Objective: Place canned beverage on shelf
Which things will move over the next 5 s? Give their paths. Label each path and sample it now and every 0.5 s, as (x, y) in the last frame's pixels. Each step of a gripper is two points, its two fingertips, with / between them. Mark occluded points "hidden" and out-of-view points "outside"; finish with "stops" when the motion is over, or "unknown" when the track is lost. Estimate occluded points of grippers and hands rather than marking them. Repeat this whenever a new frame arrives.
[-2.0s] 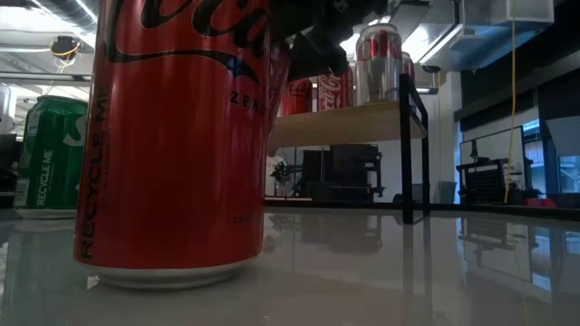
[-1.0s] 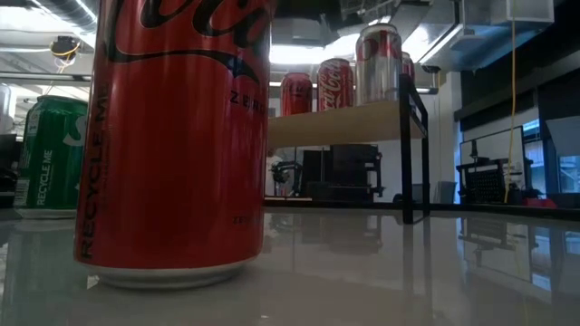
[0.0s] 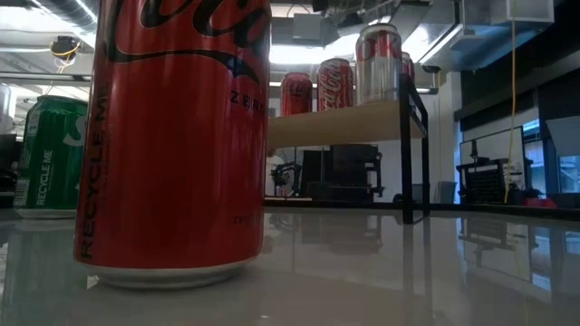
red Coca-Cola can: hidden hidden hidden hidden hidden hidden hidden hidden (310, 9) (320, 28) (317, 46)
left gripper: outside outside outside outside outside outside outside outside outside (339, 14)/(305, 22) (335, 35)/(301, 43)

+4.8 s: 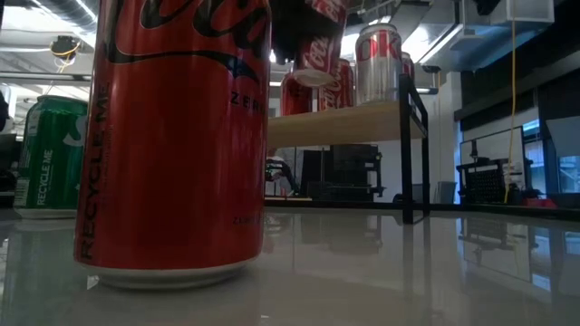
red Coca-Cola can: (322, 39) (310, 57) (315, 68) (318, 76) stops
left gripper: (340, 28)/(306, 36) (327, 45)/(294, 53) (334, 59)/(300, 66) (338, 68)/(304, 74) (338, 70)/(303, 75) (337, 71)/(303, 76) (338, 71)/(302, 76) (338, 67)/(296, 76) (337, 60)/(283, 76) (336, 57)/(280, 74) (324, 49)/(270, 69)

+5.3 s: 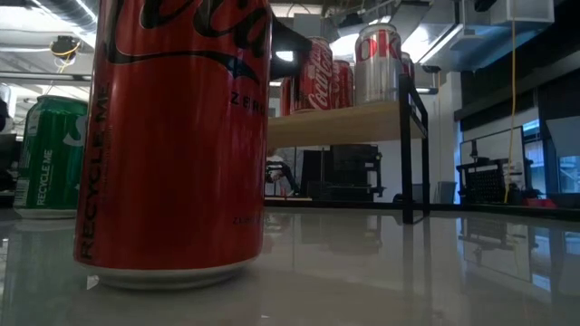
left gripper: (313, 43)/(261, 65) (306, 55)/(254, 74) (314, 68)/(270, 80) (324, 81)/(287, 87) (326, 85)/(294, 89) (326, 84)/(293, 89) (322, 83)/(291, 88) (317, 86)/(287, 91) stops

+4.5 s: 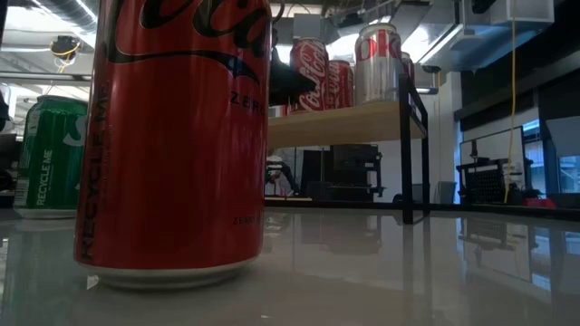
left gripper: (317, 85)/(287, 91) (317, 86)/(287, 91) (317, 87)/(287, 92) (299, 66)/(258, 78) (267, 32)/(214, 53) (254, 21)/(199, 42) (269, 22)/(215, 42) (301, 44)/(246, 60) (333, 65)/(276, 79) (330, 63)/(285, 74) (328, 61)/(293, 69)

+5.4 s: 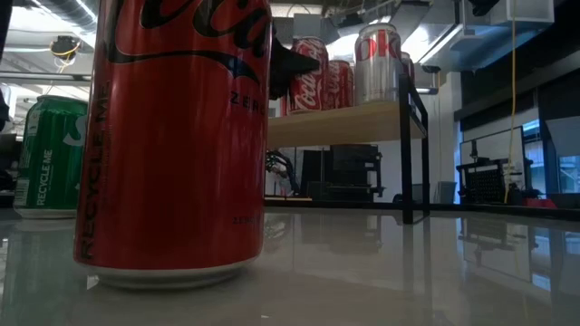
left gripper: (321, 64)/(289, 71) (320, 67)/(288, 73) (320, 68)/(288, 73) (320, 68)/(288, 73) (320, 67)/(286, 73) (319, 63)/(278, 73) (317, 60)/(269, 72) outside outside outside outside

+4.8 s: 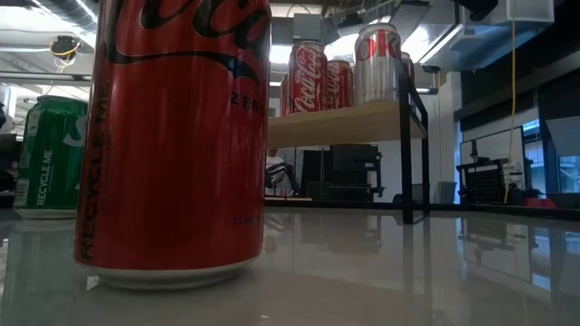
green Sprite can: (54, 157) (54, 157) (54, 157) (54, 157) (54, 157) (54, 157) hidden hidden hidden hidden (107, 167)
left gripper: outside outside (0, 72)/(113, 65) (26, 106)/(125, 100) (26, 127)/(123, 121) (35, 140)/(119, 136) (74, 142)/(145, 138) (113, 145)/(172, 140) outside outside (85, 140)/(145, 139)

